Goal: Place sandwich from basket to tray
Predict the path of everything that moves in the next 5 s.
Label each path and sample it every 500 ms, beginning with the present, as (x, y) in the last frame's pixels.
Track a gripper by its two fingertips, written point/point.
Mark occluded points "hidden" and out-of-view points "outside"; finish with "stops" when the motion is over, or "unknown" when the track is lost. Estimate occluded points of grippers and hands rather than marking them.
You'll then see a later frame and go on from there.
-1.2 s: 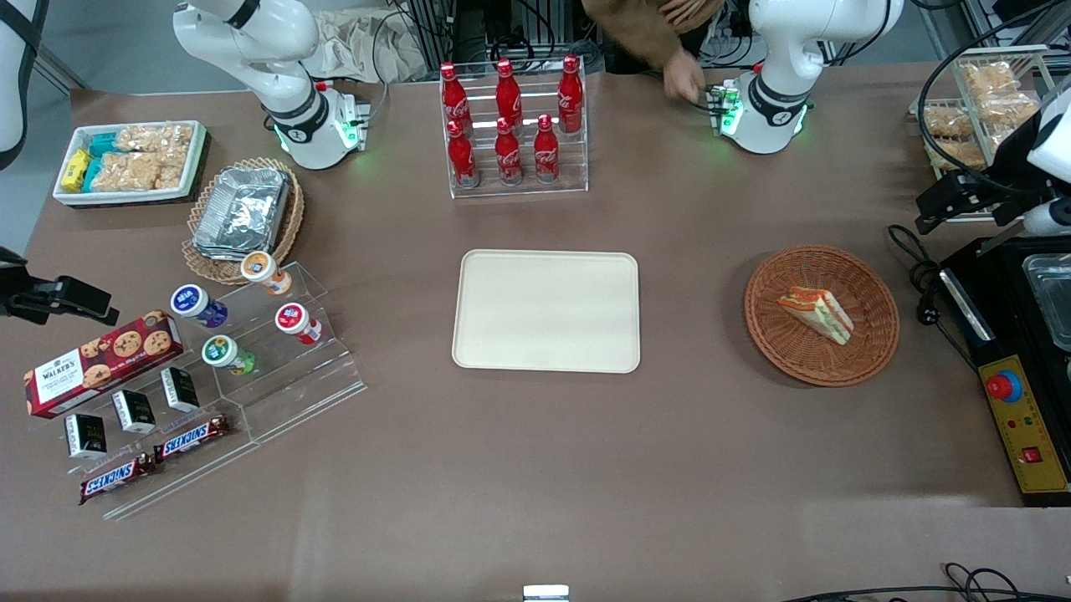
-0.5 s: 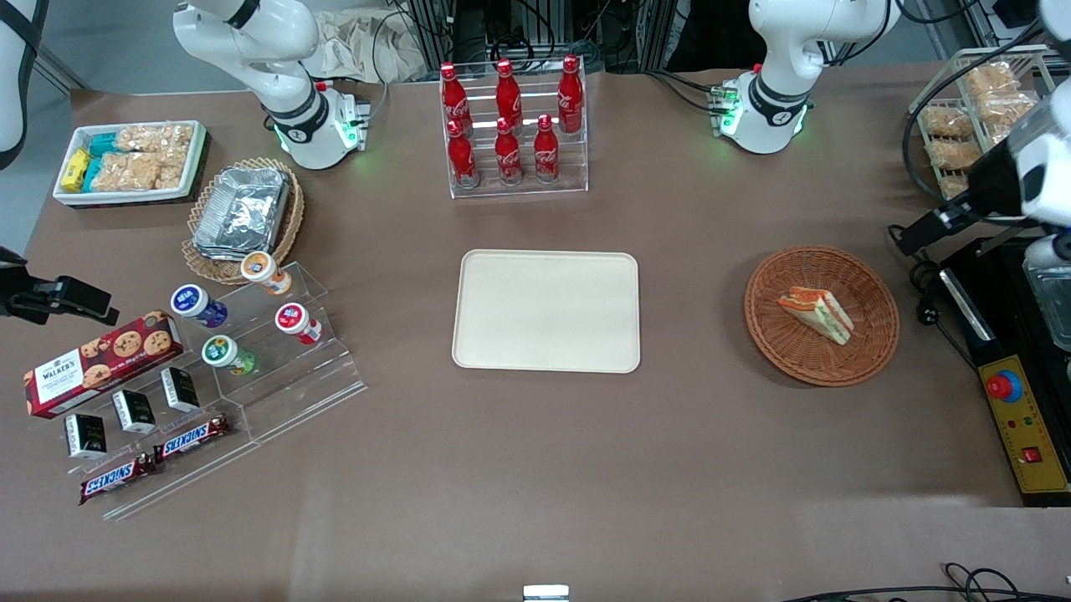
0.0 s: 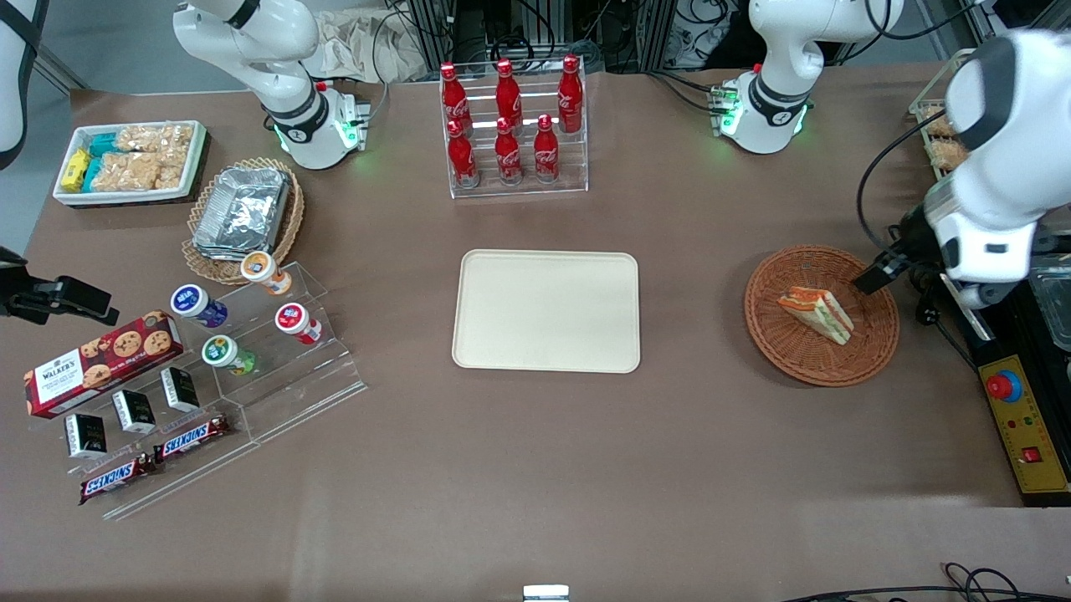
wrapped triangular sandwich: (818, 313) (818, 313) (818, 313) (818, 313) (816, 302) (812, 283) (808, 263) (747, 274) (649, 308) (628, 320) (620, 324)
gripper: (859, 287)/(897, 250) (822, 304)/(848, 266) (809, 324)/(829, 288) (809, 321)/(820, 300) (819, 317)/(826, 306) (873, 278)/(881, 270) (846, 238)/(859, 234) (721, 238)/(735, 237) (636, 280)/(647, 281) (621, 297)/(631, 298) (610, 306)/(620, 306)

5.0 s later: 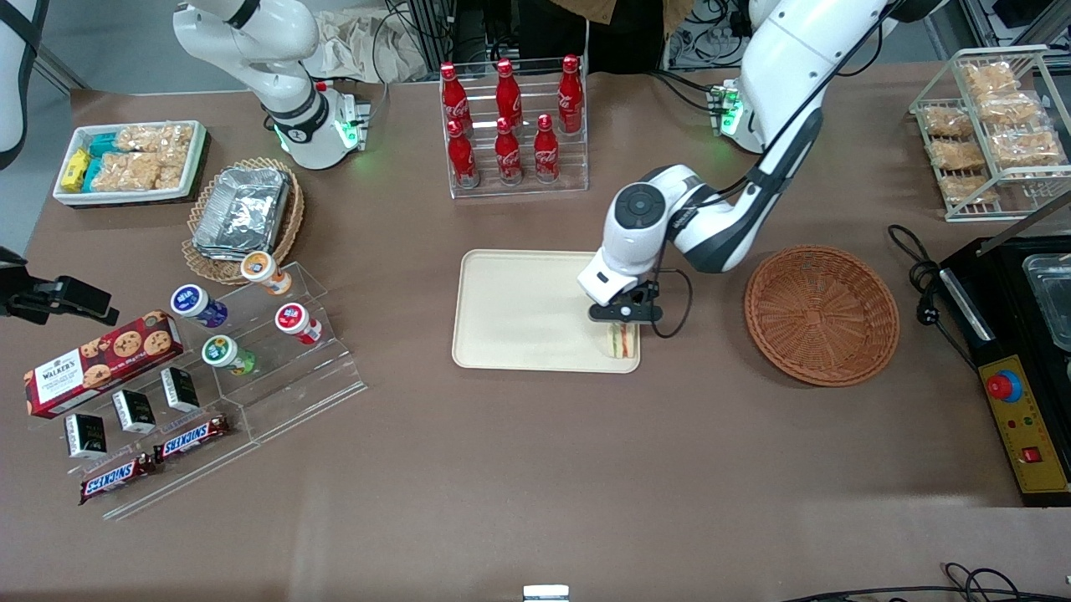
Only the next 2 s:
gripper: (613, 306)/(622, 306) (601, 304)/(618, 305) (596, 312)/(642, 309) (638, 271)/(696, 258) (799, 191)/(870, 191)

